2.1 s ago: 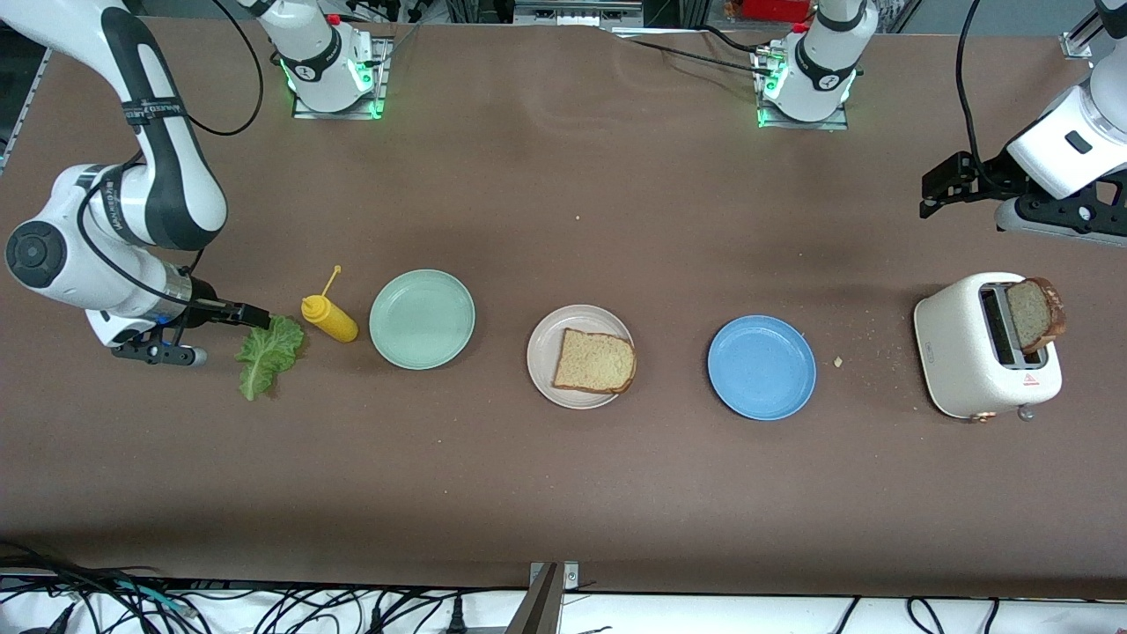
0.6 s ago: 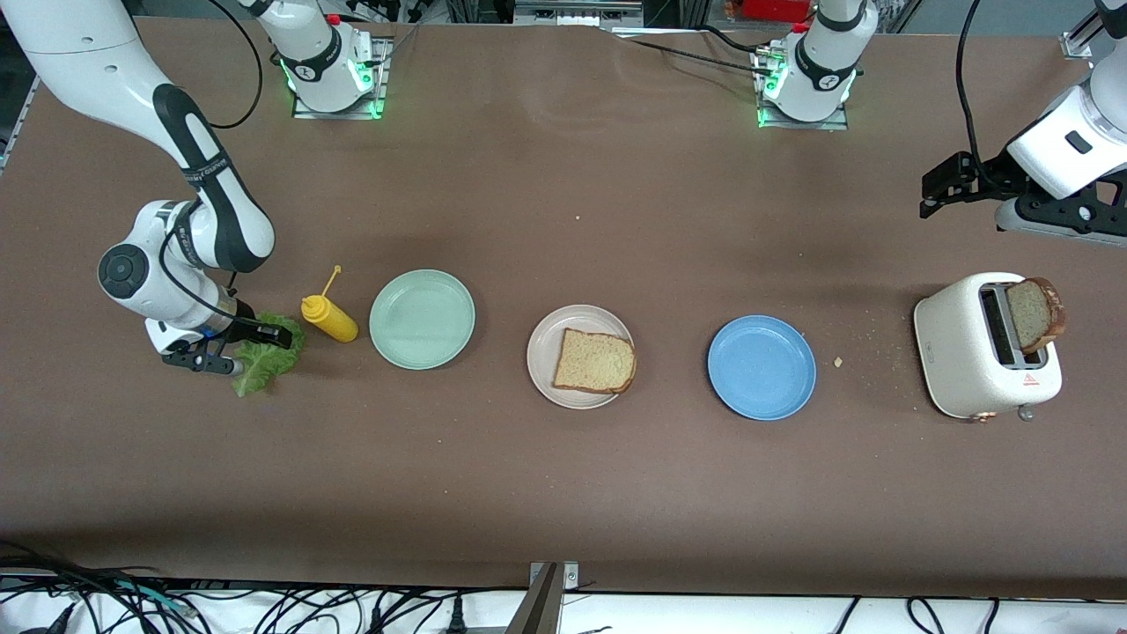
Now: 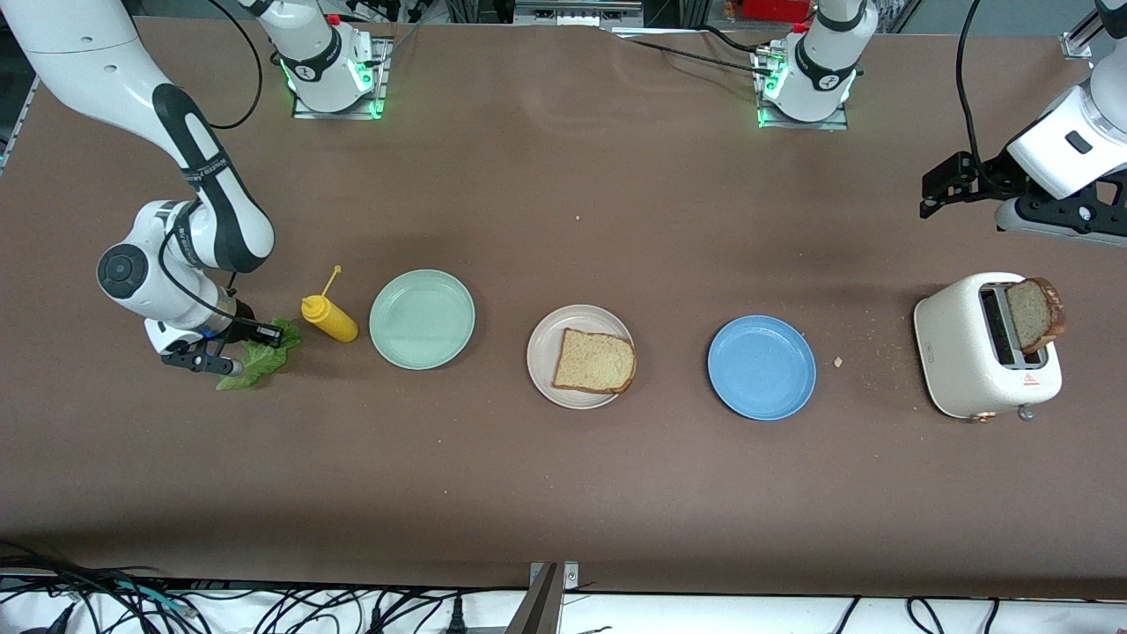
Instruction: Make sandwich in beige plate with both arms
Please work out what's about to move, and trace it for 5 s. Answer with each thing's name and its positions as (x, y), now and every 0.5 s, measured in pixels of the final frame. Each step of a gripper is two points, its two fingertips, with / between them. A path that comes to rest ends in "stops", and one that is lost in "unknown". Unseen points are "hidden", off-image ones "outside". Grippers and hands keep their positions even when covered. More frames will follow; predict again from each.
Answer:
green lettuce leaf: (259, 354) (252, 359) (254, 351) (255, 342) (262, 334) (362, 331) (462, 342) (527, 348) (569, 350) (577, 349) (590, 349)
robot's right gripper: (269, 343)/(274, 344) (255, 347)/(259, 348) (219, 338)/(223, 339) (204, 318)/(209, 318) (269, 310)/(273, 309) (363, 308)/(368, 307) (457, 322)/(461, 320) (525, 329)/(529, 327) (567, 335)/(570, 333) (573, 333)/(576, 332) (566, 341)/(585, 330)

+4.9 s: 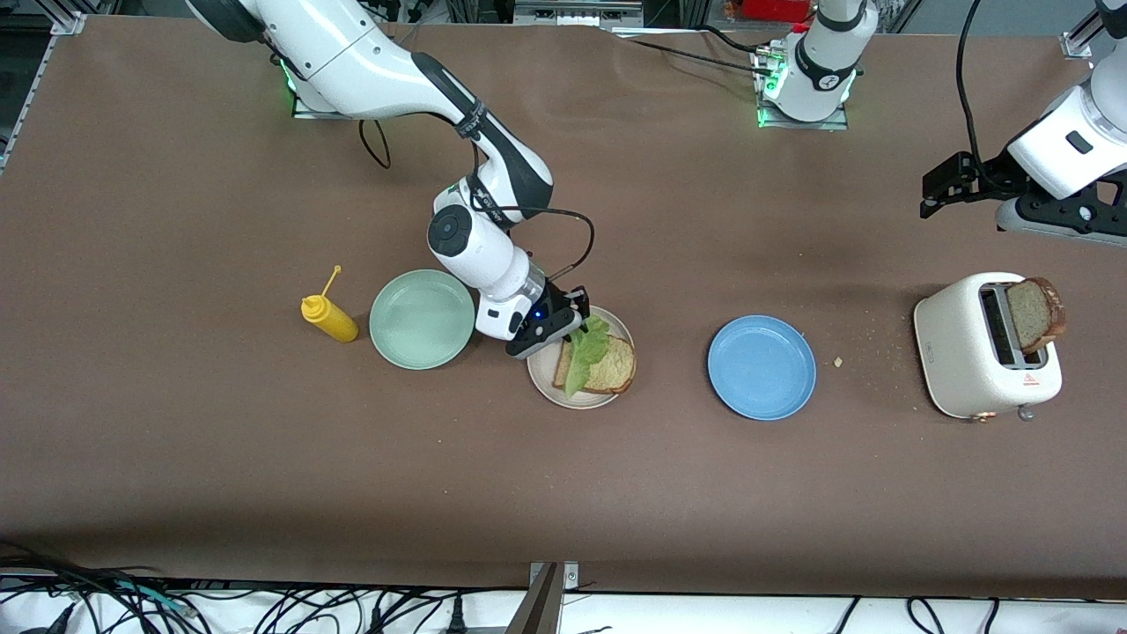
robot's left gripper: (925, 211)/(995, 224) (925, 211)/(995, 224) (925, 211)/(995, 224) (927, 213)/(997, 224) (947, 222)/(1016, 230) (955, 226)/(1022, 232) (993, 257)/(1061, 256) (1033, 295)/(1095, 292) (1031, 325)/(1084, 324) (1030, 319)/(1046, 319) (1034, 314)/(1041, 314)
robot's right gripper: (570, 338)/(583, 330) (548, 349)/(589, 325) (547, 355)/(588, 329) (514, 360)/(557, 336) (446, 347)/(491, 327) (352, 323)/(400, 305) (254, 306)/(309, 292) (184, 284)/(246, 280) (138, 265)/(205, 262) (97, 229)/(167, 229) (71, 201)/(143, 202)

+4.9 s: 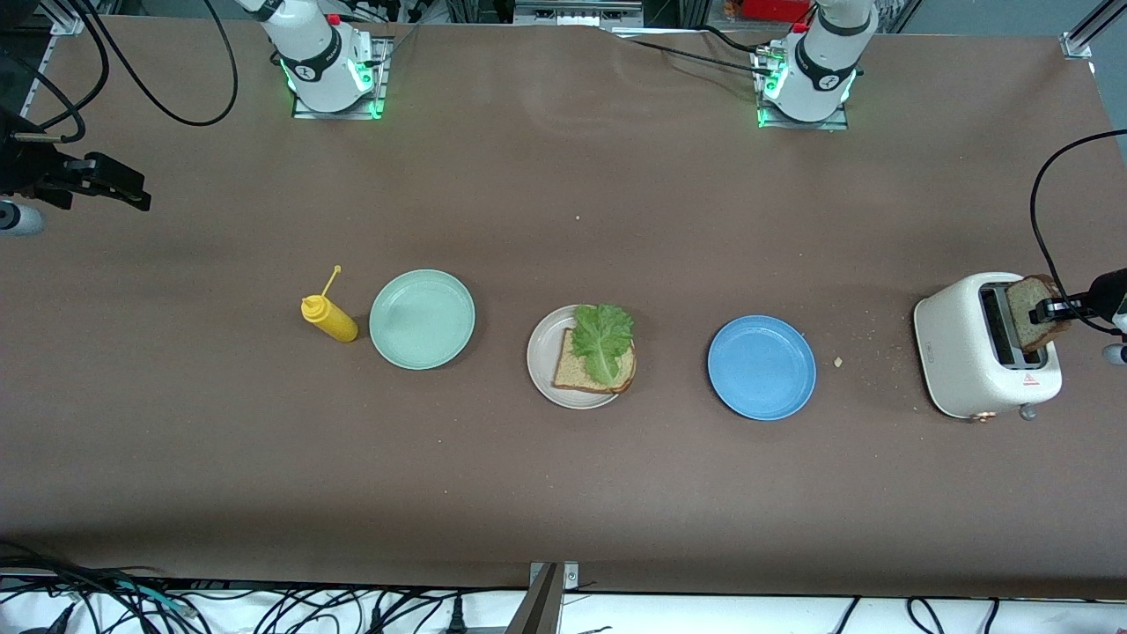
bread slice with brown crust: (1035, 313) (1045, 299) (958, 294) (788, 290) (650, 301) (599, 330) (588, 342) stops
robot's left gripper: (1031, 317)/(1038, 316) (1059, 300)/(1065, 300) (968, 293)/(973, 295) (772, 277)/(776, 279) (651, 303)/(653, 305) (603, 335)/(606, 336) (592, 338)/(596, 340) (594, 342)/(615, 357) (628, 350)/(659, 375) (705, 331)/(744, 360) (776, 280)/(833, 304)

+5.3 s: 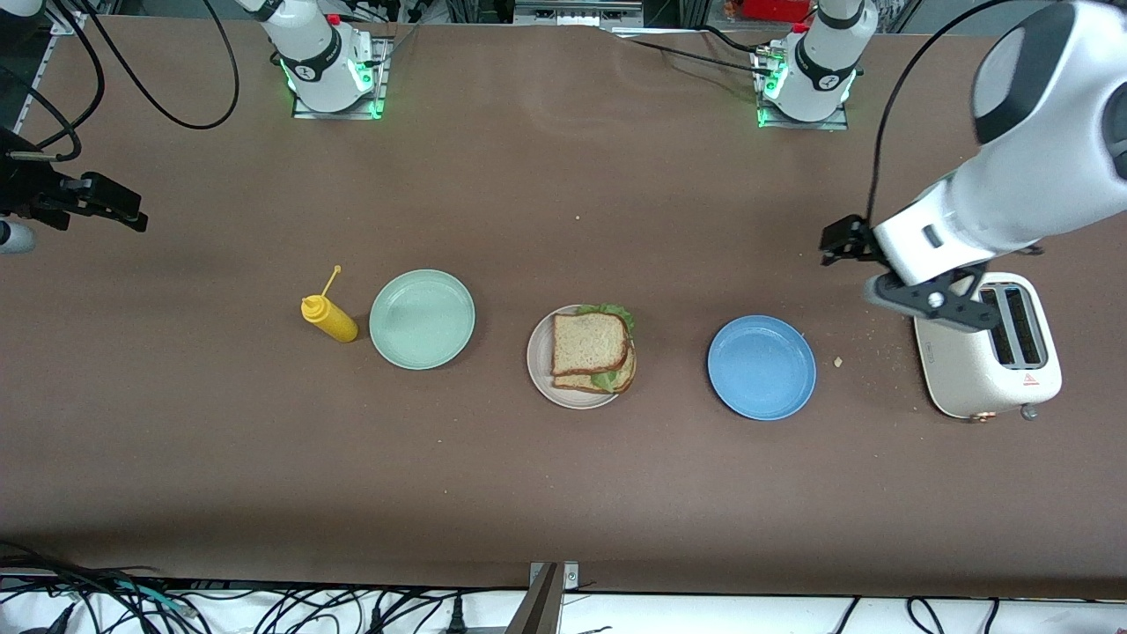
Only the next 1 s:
robot's left gripper: (832, 257)/(896, 277) (885, 242)/(954, 256) (918, 213)/(988, 224)

